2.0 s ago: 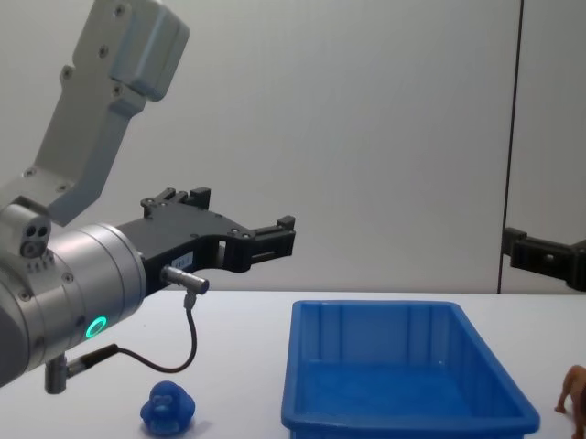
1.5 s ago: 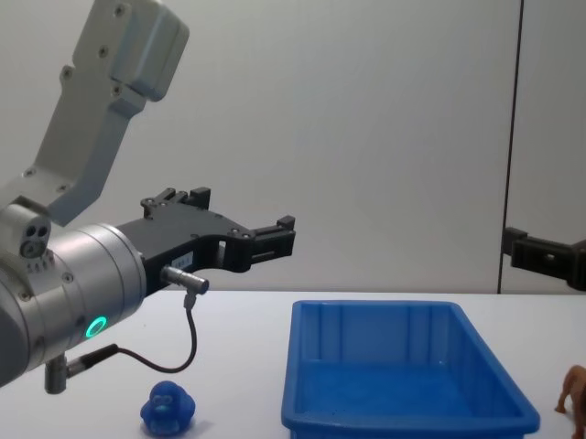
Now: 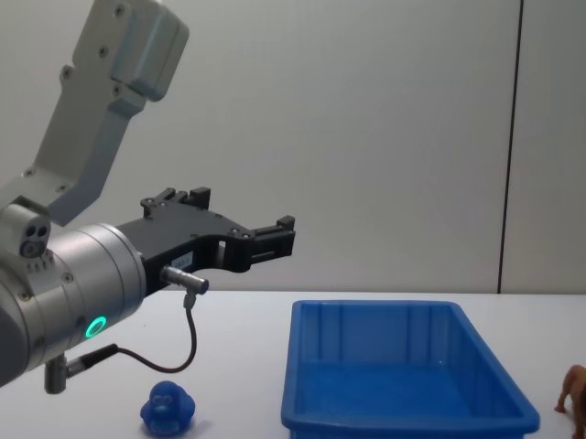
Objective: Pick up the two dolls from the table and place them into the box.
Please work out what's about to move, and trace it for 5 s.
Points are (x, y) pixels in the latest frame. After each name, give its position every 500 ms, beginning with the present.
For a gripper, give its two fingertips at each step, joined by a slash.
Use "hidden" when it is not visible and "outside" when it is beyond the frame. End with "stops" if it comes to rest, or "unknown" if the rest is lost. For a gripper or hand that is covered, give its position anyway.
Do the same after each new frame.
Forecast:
pink toy animal: hidden hidden hidden hidden hidden (584, 262) (540, 290) (467, 338) (397, 400) (381, 414) (380, 414)
right gripper: outside outside outside outside outside outside outside (450, 277)/(483, 262) (430, 285)/(478, 262) (459, 283)/(525, 258) (526, 321)/(570, 298)

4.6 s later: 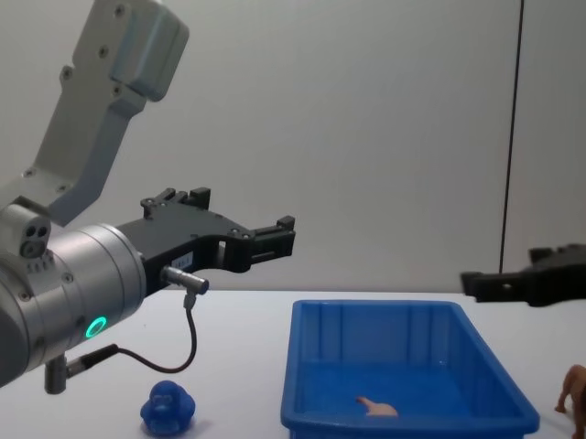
pink toy animal: (380, 414) (380, 414) (380, 414) (380, 414) (380, 414) (380, 414) (378, 414) (366, 412) (355, 410) stops
brown toy lion: (579, 399) (579, 399) (579, 399) (579, 399) (578, 392) (572, 349) (538, 290) (488, 340) (439, 391) (429, 401) (429, 401)
right gripper: (468, 282)/(537, 257) (540, 331)/(578, 308) (570, 386)/(584, 364) (570, 408)/(584, 384) (577, 398)/(584, 385) (567, 356)/(580, 344) (525, 284)/(549, 272) (480, 273)/(523, 255) (435, 262)/(498, 238) (481, 260)/(548, 236) (516, 266)/(582, 242)

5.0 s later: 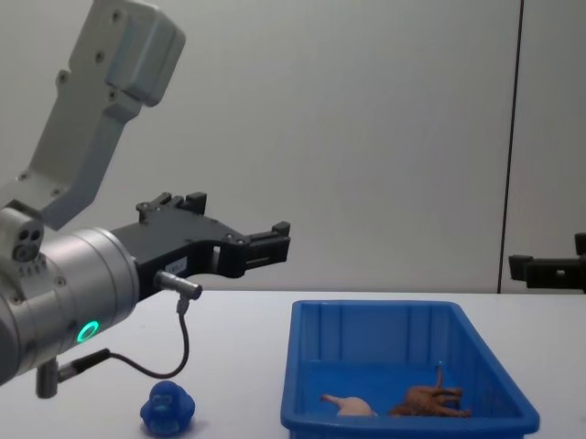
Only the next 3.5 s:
blue toy gorilla: (168, 409) (168, 409) (168, 409) (168, 409) (168, 409) (177, 393) (191, 368) (205, 342)
left gripper: (198, 199)/(282, 229) (172, 253)/(255, 277) (151, 322)/(226, 350) (130, 391)/(198, 423) (129, 388)/(194, 422) (141, 374)/(201, 404) (163, 353)/(215, 376) (185, 332)/(229, 347)
right gripper: (516, 266)/(582, 242) (527, 268)/(584, 244) stops

